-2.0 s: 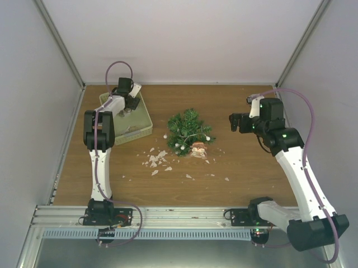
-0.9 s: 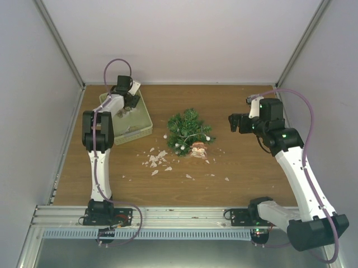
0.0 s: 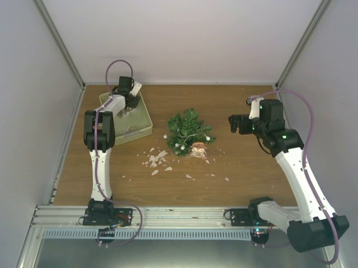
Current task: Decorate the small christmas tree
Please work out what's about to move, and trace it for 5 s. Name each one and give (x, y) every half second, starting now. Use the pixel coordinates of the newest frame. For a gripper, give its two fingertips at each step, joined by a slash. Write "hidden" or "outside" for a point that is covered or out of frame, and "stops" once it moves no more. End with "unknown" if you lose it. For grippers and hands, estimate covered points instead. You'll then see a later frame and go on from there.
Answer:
gold ball ornament: hidden hidden hidden hidden (146, 90) (155, 97) (164, 106) (169, 116) (177, 117) (178, 114) (173, 112)
robot's left gripper: (129, 97)/(137, 101) (128, 96)/(136, 100) (128, 88)/(137, 92) (131, 79)/(140, 84) (144, 89)/(150, 94) (153, 97)/(156, 102) (163, 104)/(164, 110) (169, 114)/(169, 120) (178, 115)/(178, 119) (177, 113)/(178, 118) (173, 111)/(174, 116)

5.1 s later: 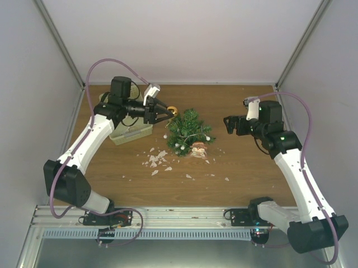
gold ball ornament: (172, 112) (171, 115) (169, 117) (168, 119) (168, 122) (164, 134) stops
robot's left gripper: (172, 110)/(173, 116) (171, 113)/(173, 118) (168, 117)/(170, 121) (167, 116)/(169, 121) (167, 116)/(169, 122) (164, 116)/(168, 122) (140, 101)/(150, 109) (121, 115)/(132, 122) (120, 119)/(127, 125) (124, 120)/(129, 126) (131, 123)/(134, 126)

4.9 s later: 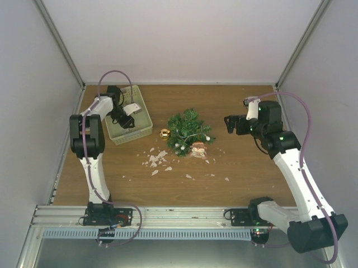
robot's left gripper: (130, 122)/(134, 127) (133, 125)/(133, 125) (129, 121)/(133, 125) (129, 122)/(133, 128) (131, 123)/(134, 129) (132, 128)/(133, 129) (132, 125)/(132, 125) (130, 116)/(130, 116) (131, 118)/(134, 125) (132, 124)/(135, 131) (134, 128)/(134, 128)

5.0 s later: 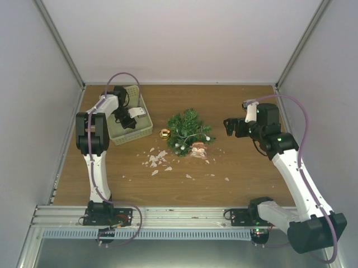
white reindeer ornament: (128, 130) (128, 123) (130, 111) (139, 95) (148, 88) (163, 88) (169, 90) (175, 91) (172, 94) (174, 92) (178, 90)
robot's left gripper: (134, 128)/(135, 128) (132, 114)/(132, 114) (132, 102)/(132, 102) (141, 78)/(141, 78) (158, 70)/(158, 70) (170, 68)/(170, 68) (179, 70)/(179, 70) (181, 72)/(181, 72) (179, 75)/(179, 75) stops
robot's right gripper: (225, 122)/(246, 120) (225, 122)/(246, 120) (225, 121)/(246, 119) (226, 102)/(246, 99) (210, 89)/(221, 82) (187, 81)/(193, 73) (178, 80)/(181, 72) (176, 79)/(178, 73) (176, 81)/(179, 75) (177, 80)/(178, 77) (178, 80)/(178, 79)

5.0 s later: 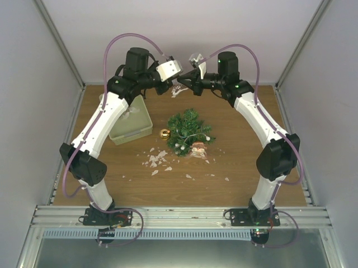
white reindeer ornament: (178, 90) (180, 95) (179, 100) (174, 101) (183, 99) (184, 100) (186, 99) (185, 99) (184, 98) (187, 100) (189, 108)
robot's left gripper: (178, 76)/(178, 76) (177, 79)/(177, 79) (175, 85)/(175, 85) (175, 87)/(175, 87) (180, 85)/(180, 85) (183, 85)/(183, 85) (185, 86)/(185, 86) (185, 86)/(185, 86) (185, 86)/(185, 86) (185, 88)/(185, 88) (188, 102)/(188, 102)
robot's right gripper: (178, 79)/(178, 79) (179, 83)/(179, 82) (188, 87)/(188, 87) (191, 95)/(193, 92) (188, 90)/(190, 87) (186, 92)/(187, 89) (183, 92)/(184, 90) (183, 91)/(184, 90) (184, 91)/(184, 90) (188, 92)/(188, 91) (195, 106)/(195, 105)

